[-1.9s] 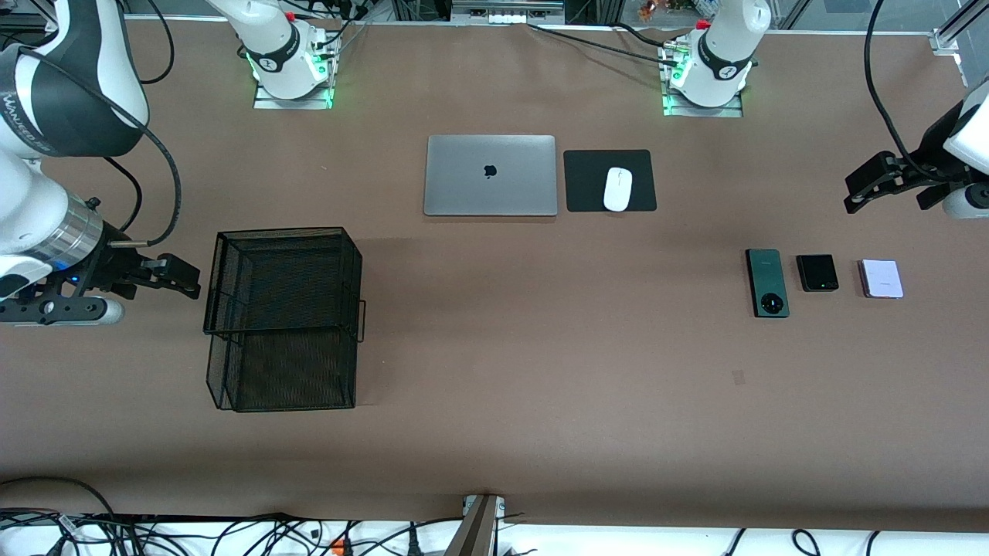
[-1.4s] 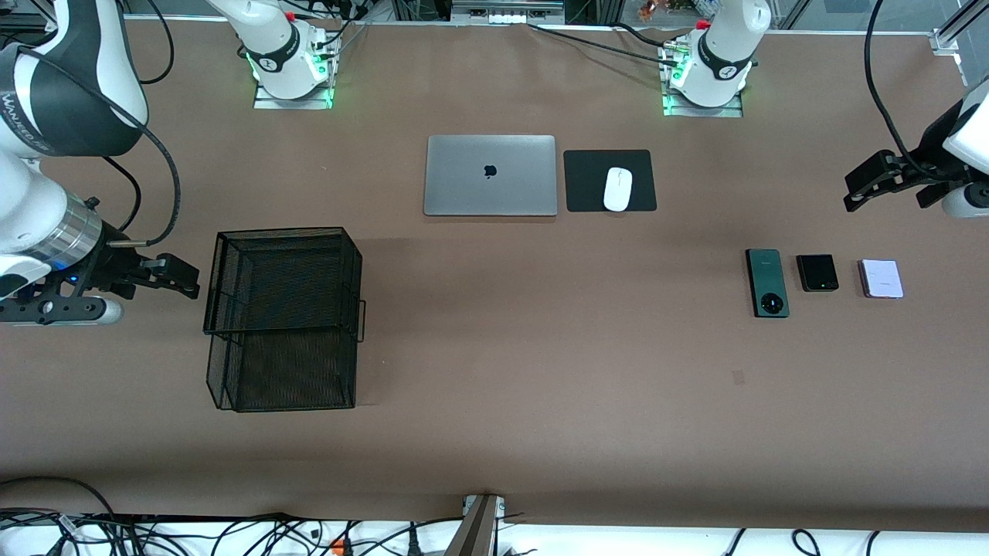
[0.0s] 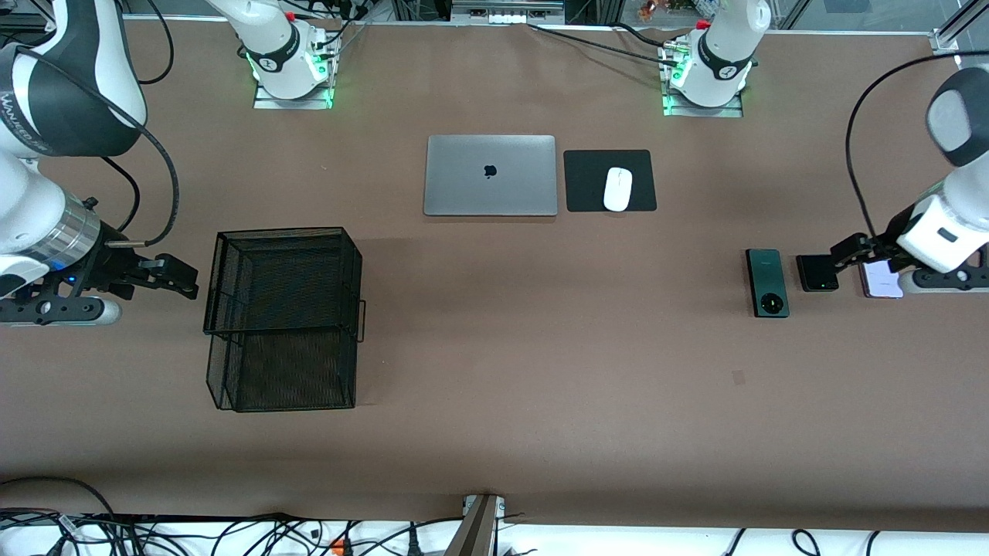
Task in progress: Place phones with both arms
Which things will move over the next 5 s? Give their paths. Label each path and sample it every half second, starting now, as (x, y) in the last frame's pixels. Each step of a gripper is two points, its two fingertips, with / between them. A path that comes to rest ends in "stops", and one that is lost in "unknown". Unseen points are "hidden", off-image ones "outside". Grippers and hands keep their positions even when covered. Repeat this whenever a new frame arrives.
dark green phone: (768, 283) (768, 283) (768, 283) (768, 283) (769, 283) (772, 284) (770, 289) (762, 303) (718, 309) (618, 306) (537, 302)
robot's left gripper: (833, 269)/(886, 268) (783, 280)/(827, 280) (763, 285)/(805, 289) (753, 286)/(793, 290) (753, 284)/(792, 286) (754, 286)/(787, 287) (755, 287)/(787, 287) (749, 296)/(782, 298) (696, 323)/(729, 321) (591, 313)/(623, 309) (504, 299)/(537, 295)

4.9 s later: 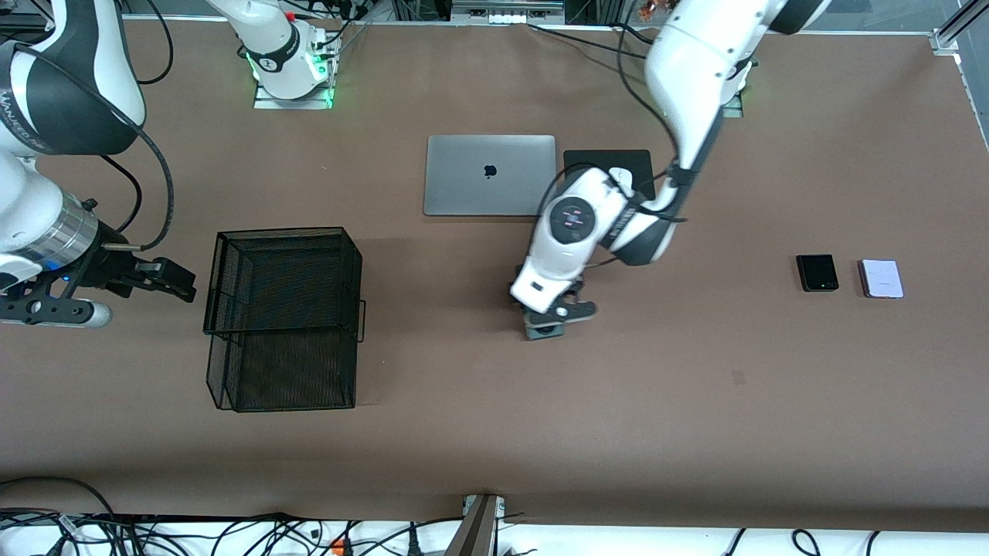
dark green phone: (542, 304) (518, 295) (494, 285) (481, 280) stops
robot's left gripper: (520, 303)/(553, 298) (472, 287)/(505, 284) (464, 280)/(496, 278) (480, 300)/(521, 295) (567, 321)/(612, 314) (689, 320)/(737, 320) (789, 315)/(837, 319) (810, 297)/(855, 300) (820, 284)/(864, 283) (809, 275)/(851, 273) (800, 273)/(841, 271)
robot's right gripper: (134, 293)/(190, 297) (134, 293)/(191, 297) (134, 293)/(191, 297) (134, 293)/(190, 297) (133, 293)/(190, 297) (219, 286)/(276, 283) (384, 296)/(432, 292) (441, 298)/(483, 291) (458, 287)/(498, 279) stops

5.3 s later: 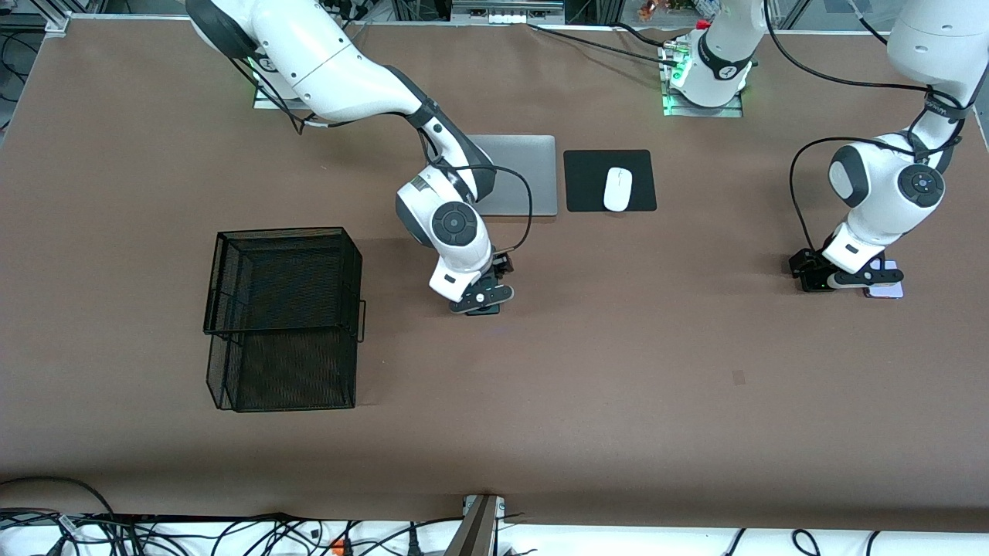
dark green phone: (481, 280) (481, 281) (481, 281) (470, 302) (377, 296) (283, 288) (260, 278) (250, 268) (250, 264) (253, 271) (252, 276)
black folded phone: (818, 273) (818, 273) (816, 273) (814, 275) (804, 298) (794, 321) (711, 323) (613, 322) (524, 300) (487, 292) (481, 290)
robot's left gripper: (796, 274)/(836, 272) (798, 274)/(837, 272) (793, 275)/(831, 274) (797, 277)/(828, 276) (801, 284)/(833, 284) (790, 320)/(825, 318) (693, 339)/(726, 330) (595, 329)/(627, 317) (510, 307)/(543, 298) (461, 290)/(495, 286) (465, 293)/(497, 289)
robot's right gripper: (461, 285)/(499, 275) (462, 286)/(496, 277) (463, 286)/(494, 277) (453, 305)/(488, 299) (388, 314)/(427, 311) (258, 297)/(303, 295) (223, 285)/(265, 281) (232, 271)/(270, 266) (233, 268)/(270, 263) (237, 274)/(274, 270) (232, 280)/(270, 275)

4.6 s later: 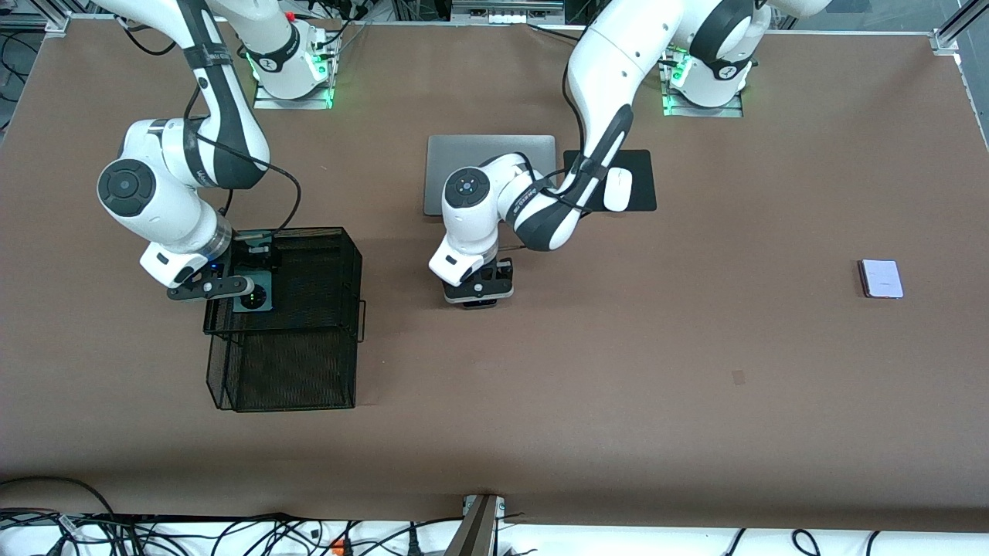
robot's left gripper: (461, 291)/(494, 287) (464, 293)/(497, 289) (482, 311)/(524, 303) (577, 320)/(621, 312) (715, 306)/(763, 310) (800, 301)/(849, 311) (866, 295)/(916, 298) (889, 278)/(936, 276) (881, 267)/(925, 262) (872, 268)/(915, 265) (871, 270)/(914, 268)
robot's right gripper: (236, 275)/(273, 271) (232, 280)/(270, 276) (233, 284)/(270, 280) (234, 285)/(274, 282) (228, 294)/(274, 289) (283, 289)/(334, 284) (420, 294)/(465, 284) (461, 290)/(500, 277) (459, 296)/(497, 283) stops

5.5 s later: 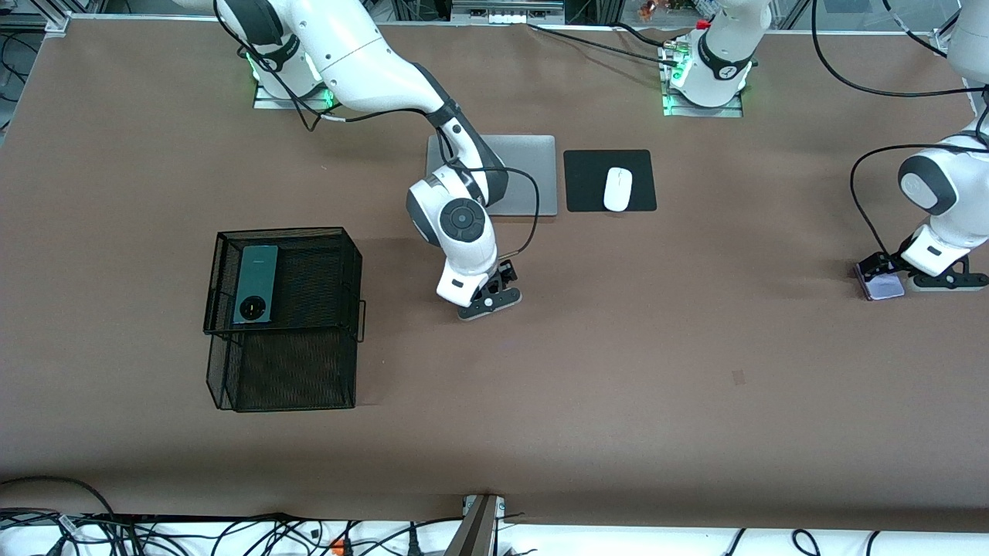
black folded phone: (481, 290) (481, 290) hidden hidden hidden (307, 288) stops
lilac folded phone: (881, 280) (881, 280) (881, 280) (875, 290) (865, 306) (843, 322) (739, 335) (638, 326) hidden (508, 290) (508, 290)
robot's left gripper: (867, 279)/(909, 278) (863, 283)/(905, 282) (860, 286)/(899, 282) (859, 287)/(894, 283) (861, 297)/(894, 293) (828, 332)/(860, 324) (720, 348)/(750, 334) (607, 331)/(641, 320) (522, 305)/(556, 300) (486, 295)/(520, 292) (489, 299)/(525, 296)
robot's right gripper: (465, 299)/(502, 286) (467, 300)/(499, 289) (450, 312)/(485, 302) (342, 318)/(385, 311) (286, 305)/(328, 301) (285, 300)/(325, 297) (286, 299)/(330, 296) (282, 305)/(328, 302) (260, 301)/(310, 299) stops

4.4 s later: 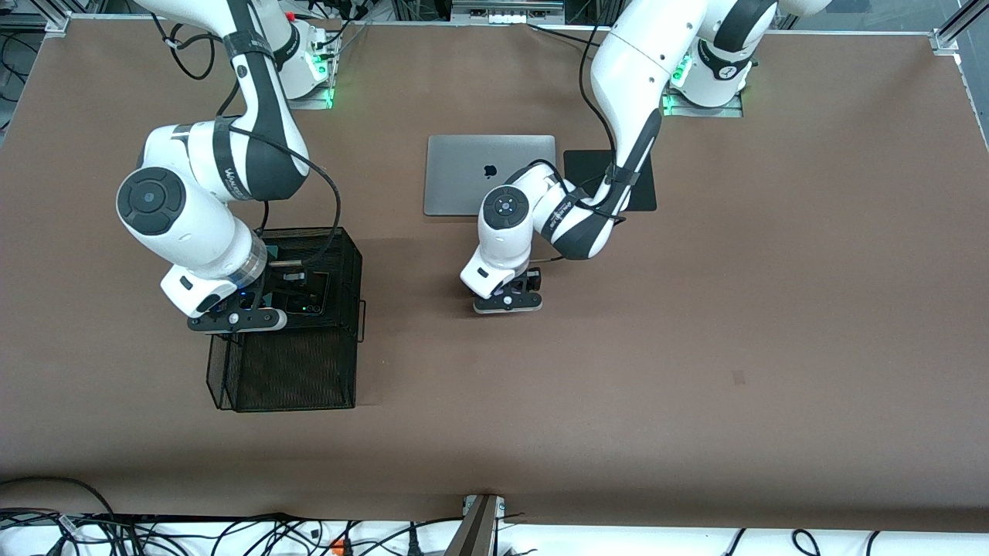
lilac folded phone: (508, 290) (508, 290) (508, 290) (508, 290) (508, 291) (508, 291) (508, 292) (508, 292) (502, 297) (439, 320) (345, 348)
robot's left gripper: (486, 295)/(520, 293) (489, 297)/(524, 294) (511, 319)/(553, 313) (623, 317)/(674, 310) (799, 284)/(862, 278) (843, 221)/(912, 216) (866, 172)/(939, 171) (834, 180)/(901, 182) stops
robot's right gripper: (261, 300)/(311, 298) (262, 300)/(312, 298) (286, 297)/(336, 295) (405, 288)/(453, 286) (489, 291)/(531, 287) (488, 297)/(527, 289) (489, 300)/(527, 292) (490, 303)/(527, 294) (491, 307)/(525, 300) (412, 331)/(453, 327) (307, 363)/(351, 355)

